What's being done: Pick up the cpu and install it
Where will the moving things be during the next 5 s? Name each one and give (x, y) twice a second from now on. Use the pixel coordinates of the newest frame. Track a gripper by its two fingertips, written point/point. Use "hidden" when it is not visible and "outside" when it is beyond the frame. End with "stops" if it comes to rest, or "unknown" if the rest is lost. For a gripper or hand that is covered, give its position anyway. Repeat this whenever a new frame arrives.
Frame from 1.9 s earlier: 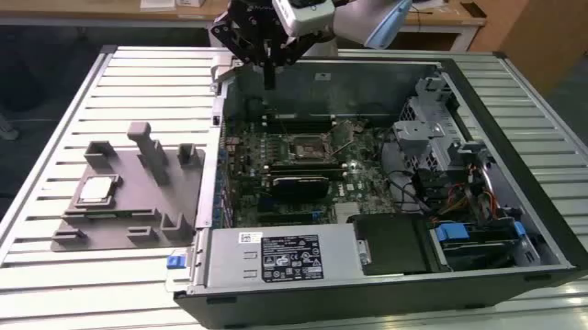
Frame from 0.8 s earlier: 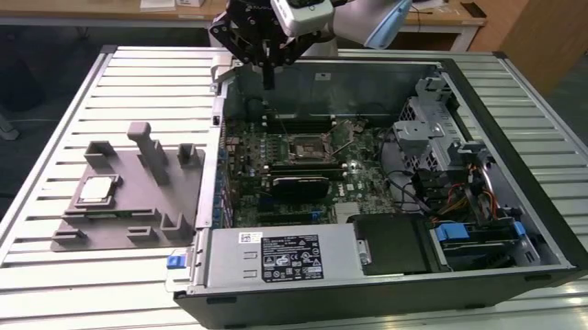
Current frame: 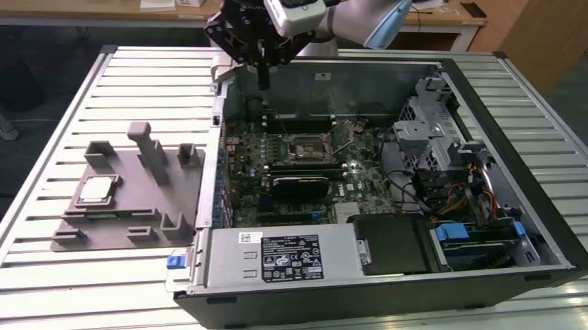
gripper: (267, 93)/(266, 93) (264, 93)/(264, 93) (261, 93)/(261, 93) (259, 93)/(259, 93) (257, 93)/(257, 93) (255, 93)/(254, 93) (252, 93)/(252, 93) (250, 93)/(250, 93) (248, 93)/(247, 93) (245, 93)/(245, 93) (243, 93)/(242, 93)

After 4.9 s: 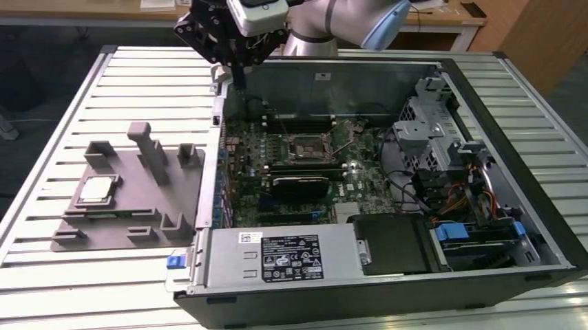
gripper: (243, 93)/(243, 93) (241, 93)/(240, 93) (224, 94)/(224, 94) (217, 94)/(217, 94) (211, 95)/(210, 94) (204, 95)/(203, 95) (197, 95)/(197, 95) (191, 96)/(191, 96) (184, 96)/(184, 96) (175, 97)/(174, 97) (164, 98)/(164, 98)

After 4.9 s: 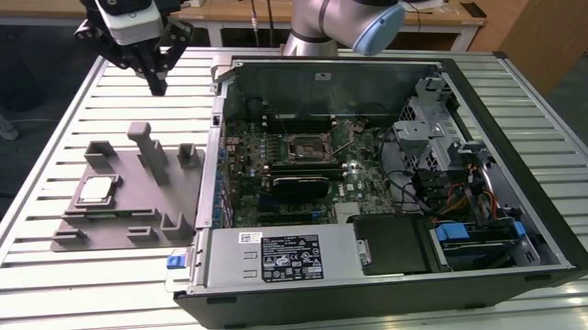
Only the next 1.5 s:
gripper: (166, 98)/(166, 98) (157, 98)/(156, 98) (149, 99)/(148, 99) (141, 100)/(141, 100)

